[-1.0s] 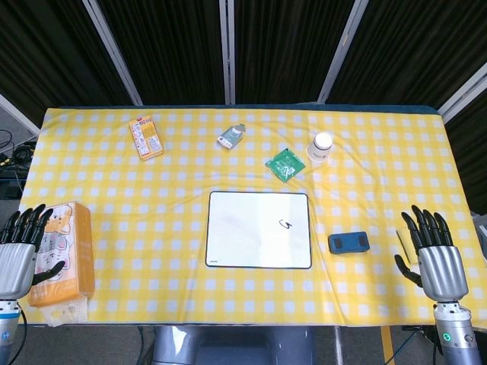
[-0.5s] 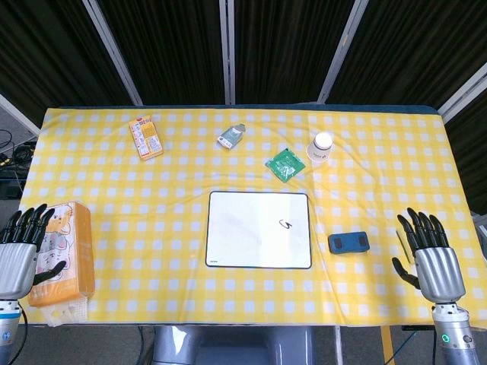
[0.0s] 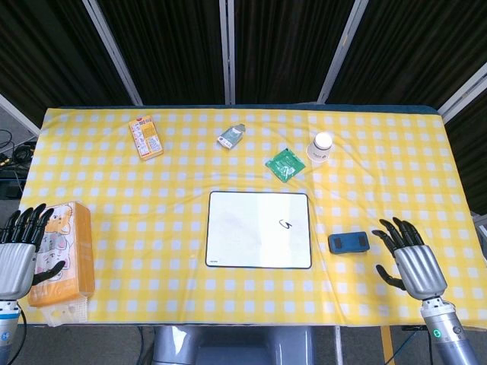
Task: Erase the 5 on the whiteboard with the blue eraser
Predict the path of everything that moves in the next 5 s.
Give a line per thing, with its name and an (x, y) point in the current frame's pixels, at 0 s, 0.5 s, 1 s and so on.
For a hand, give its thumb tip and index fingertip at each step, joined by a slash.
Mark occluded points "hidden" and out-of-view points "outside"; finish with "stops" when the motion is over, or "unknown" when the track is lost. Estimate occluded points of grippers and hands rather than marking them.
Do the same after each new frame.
blue eraser: (348, 243) (348, 243) (348, 243) (348, 243) (347, 243) (341, 241) (322, 232) (284, 228) (258, 229) (258, 230) (286, 218)
right hand: (377, 266)/(373, 232) (364, 265)/(355, 230) (360, 261)/(351, 227) (354, 259)/(346, 230) (348, 257)/(341, 229) (340, 254)/(336, 229) (319, 244)/(317, 220) (281, 239)/(279, 216) (256, 240)/(252, 217) (255, 241)/(252, 218) (282, 229)/(280, 206)

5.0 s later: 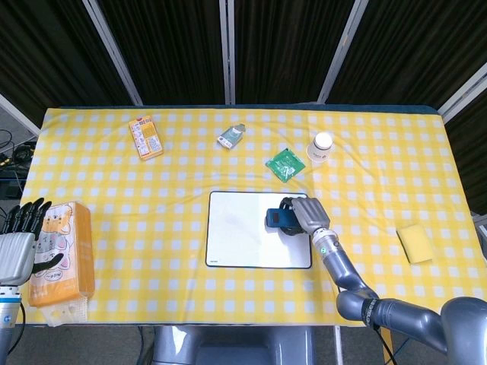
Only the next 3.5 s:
blue eraser: (286, 218) (282, 224) (256, 241) (270, 232) (309, 216) (331, 218) (337, 223) (332, 219)
left hand: (62, 254)/(51, 202) (65, 255)/(56, 202) (64, 255)/(53, 202) (64, 255)/(54, 203) (66, 257)/(56, 204) (71, 259)/(63, 207) stops
right hand: (282, 229)/(280, 206) (278, 234)/(275, 211) (254, 251)/(250, 229) (266, 242)/(264, 220) (305, 227)/(303, 203) (327, 229)/(326, 206) (334, 233)/(333, 211) (342, 238)/(339, 200)

